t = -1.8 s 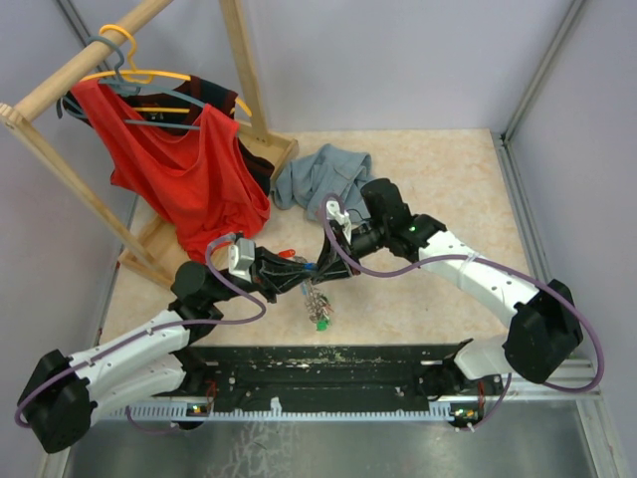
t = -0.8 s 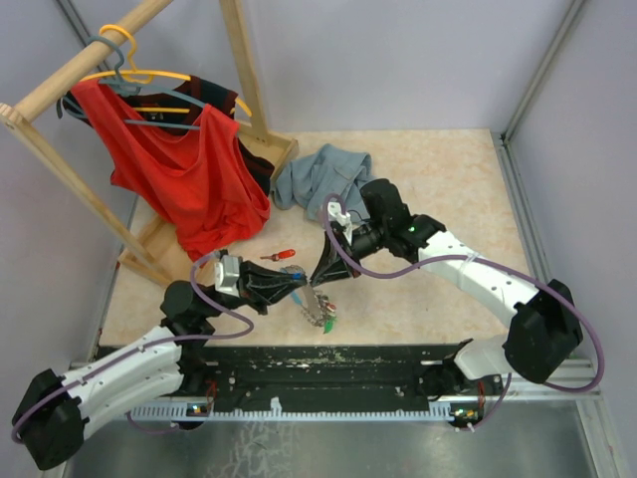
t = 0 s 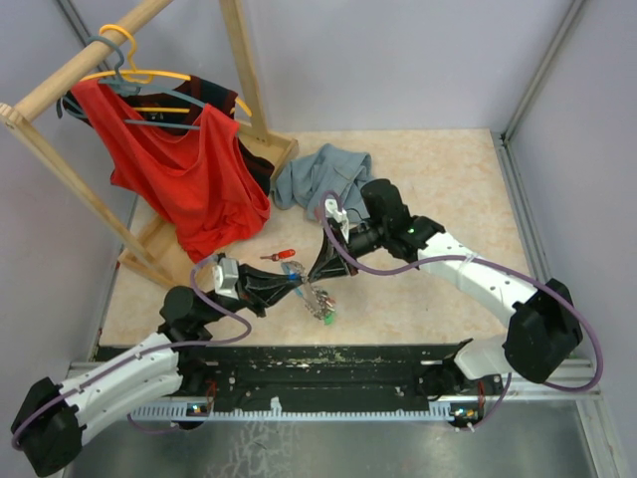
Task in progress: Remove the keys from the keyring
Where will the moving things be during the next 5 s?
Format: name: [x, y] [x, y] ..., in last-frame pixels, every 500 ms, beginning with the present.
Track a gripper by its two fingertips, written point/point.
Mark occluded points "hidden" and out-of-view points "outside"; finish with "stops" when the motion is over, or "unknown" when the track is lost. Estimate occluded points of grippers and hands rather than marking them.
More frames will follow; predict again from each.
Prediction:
key with blue tag: [296, 278] [297, 277] [301, 276] [302, 269] [303, 261] [305, 257] [308, 257] [310, 256] stops
robot's left gripper: [301, 280]/[301, 280] [302, 280]/[302, 280] [306, 280]/[306, 280] [299, 274]/[299, 274] [307, 261]/[307, 261] [312, 260]/[312, 260] [314, 261]/[314, 261] [316, 260]/[316, 260] stops

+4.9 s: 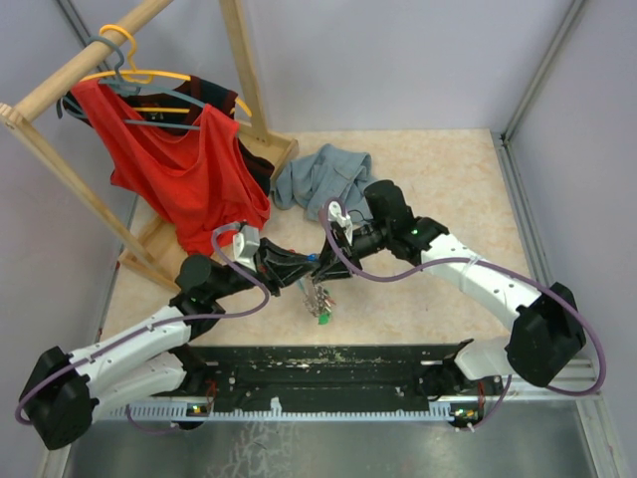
key with blue tag: [314, 259] [314, 260] [314, 259] [311, 260] [308, 262] [300, 270] [300, 269] [294, 259] [302, 255] [309, 256] [310, 255]
robot's left gripper: [319, 261]/[319, 261] [320, 262]/[320, 262] [320, 262]/[320, 262] [319, 262]/[319, 262] [317, 263]/[317, 263] [306, 273]/[306, 273] [306, 272]/[306, 272] [301, 260]/[301, 260] [311, 256]/[311, 256] [317, 259]/[317, 259] [319, 259]/[319, 259]

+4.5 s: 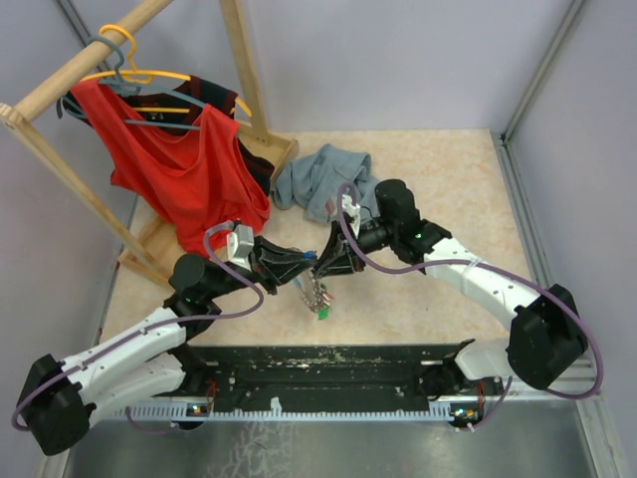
large metal keyring with tagged keys: [311, 284] [312, 284] [314, 284] [315, 284] [314, 284] [316, 298] [312, 296] [314, 298] [313, 295] [312, 294] [316, 300]
key with blue tag: [310, 256] [311, 255] [312, 255] [313, 254] [314, 254] [316, 256] [316, 256] [316, 256] [317, 258] [320, 260] [322, 261]
robot's left gripper: [317, 259]/[317, 259] [319, 259]/[319, 259] [319, 257]/[319, 257] [320, 258]/[320, 258] [321, 258]/[321, 258] [322, 260]/[322, 260] [322, 260]/[322, 260] [322, 260]/[322, 260] [324, 261]/[324, 261] [327, 265]/[327, 265] [328, 265]/[328, 265]
robot's right gripper: [313, 274]/[312, 271] [314, 276]/[312, 271] [314, 272]/[312, 266] [315, 276]/[313, 268] [314, 269]/[313, 265] [314, 269]/[313, 265] [316, 274]/[315, 269] [318, 273]/[315, 265] [329, 270]/[322, 251] [328, 274]/[322, 258] [322, 274]/[318, 266]

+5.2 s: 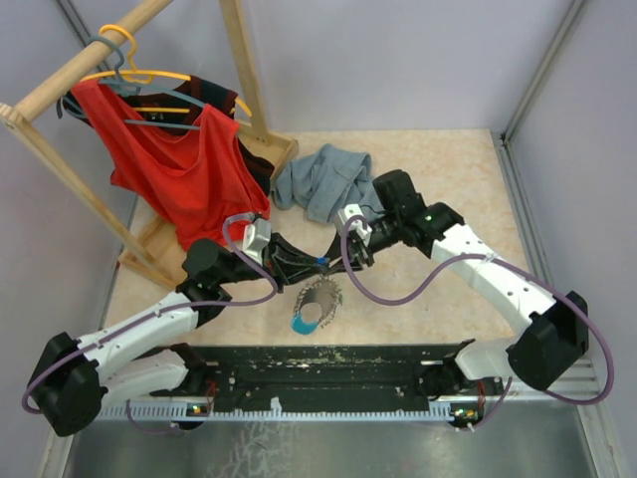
large metal keyring with tagged keys: [317, 303] [314, 297] [312, 295] [316, 294] [321, 290] [323, 284] [319, 283] [319, 281] [318, 282] [313, 282] [310, 283]
key with blue tag: [322, 262] [322, 261] [320, 262] [311, 274] [311, 269] [314, 261] [316, 255] [316, 253] [316, 252] [316, 252] [311, 258]
robot's left gripper: [328, 266]/[328, 266] [328, 265]/[328, 265] [328, 265]/[328, 265] [316, 279]/[316, 279] [317, 272]/[317, 272] [321, 260]/[321, 260] stops

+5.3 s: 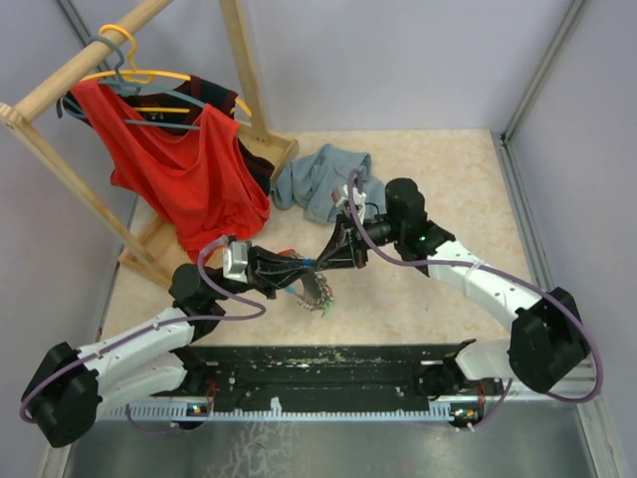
large metal keyring with tagged keys: [310, 284] [310, 279] [314, 274] [324, 271] [340, 255] [367, 229] [404, 186] [414, 190] [419, 194] stops
key with blue tag: [308, 263] [299, 268] [290, 265] [282, 258] [276, 266] [278, 288] stops
robot's left gripper: [316, 266]/[316, 266] [306, 271]/[306, 271] [304, 256]/[304, 256] [289, 244]/[289, 244] [258, 262]/[278, 249] [271, 267]/[286, 268] [281, 260]/[292, 269] [278, 260]/[289, 272] [280, 252]/[293, 265] [262, 216]/[277, 234] [240, 209]/[262, 232]
robot's right gripper: [314, 266]/[313, 265] [316, 259]/[316, 258] [318, 256]/[318, 256] [327, 253]/[327, 252] [333, 247]/[333, 246] [367, 215]/[367, 215] [409, 164]/[410, 164] [426, 176]/[427, 176] [427, 201]/[450, 185] [427, 187]/[459, 169] [426, 176]/[455, 156]

